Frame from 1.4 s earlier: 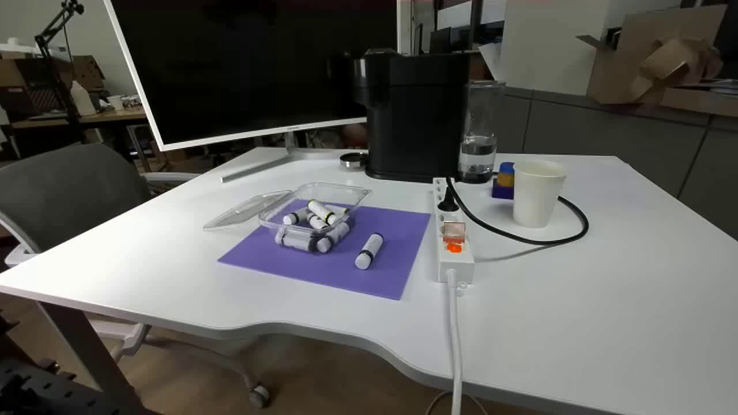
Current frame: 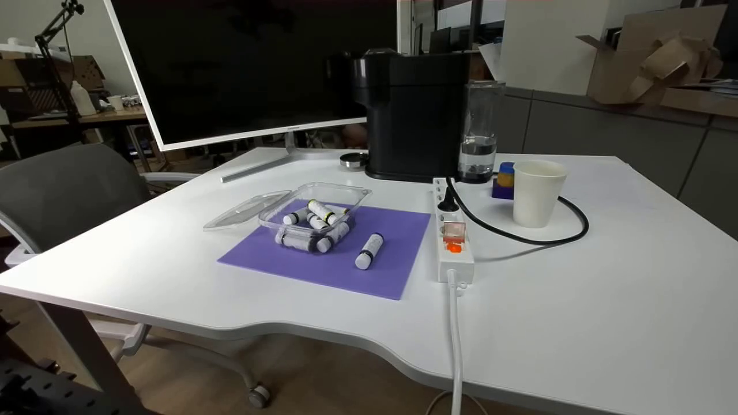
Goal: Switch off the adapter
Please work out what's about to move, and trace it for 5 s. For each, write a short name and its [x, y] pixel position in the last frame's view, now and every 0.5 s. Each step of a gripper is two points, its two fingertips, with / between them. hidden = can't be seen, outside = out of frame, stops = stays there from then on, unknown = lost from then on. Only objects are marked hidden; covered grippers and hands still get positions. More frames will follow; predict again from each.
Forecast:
black Robotiq gripper: outside outside [437, 130]/[513, 116] [435, 155]/[511, 145] [432, 172]/[500, 163] [433, 209]/[474, 207] [441, 236]/[450, 236] [445, 243]/[449, 243] [452, 246]/[457, 246] stops

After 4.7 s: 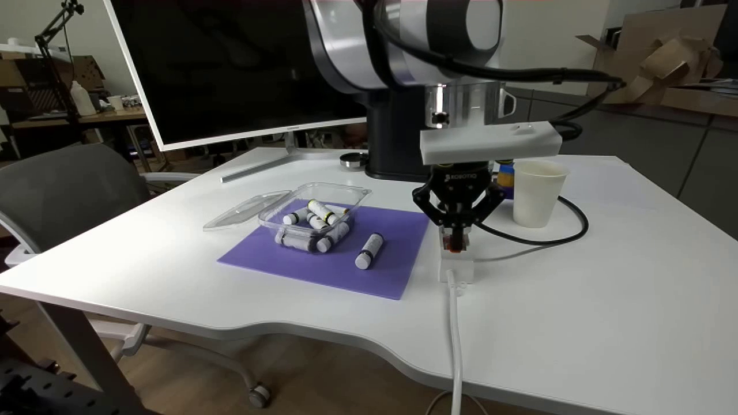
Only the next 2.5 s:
black Robotiq gripper: [454, 251]/[459, 251] [453, 250]/[459, 250] [448, 248]/[454, 248] [436, 240]/[442, 240] [415, 206]/[436, 204] [400, 168]/[444, 163]

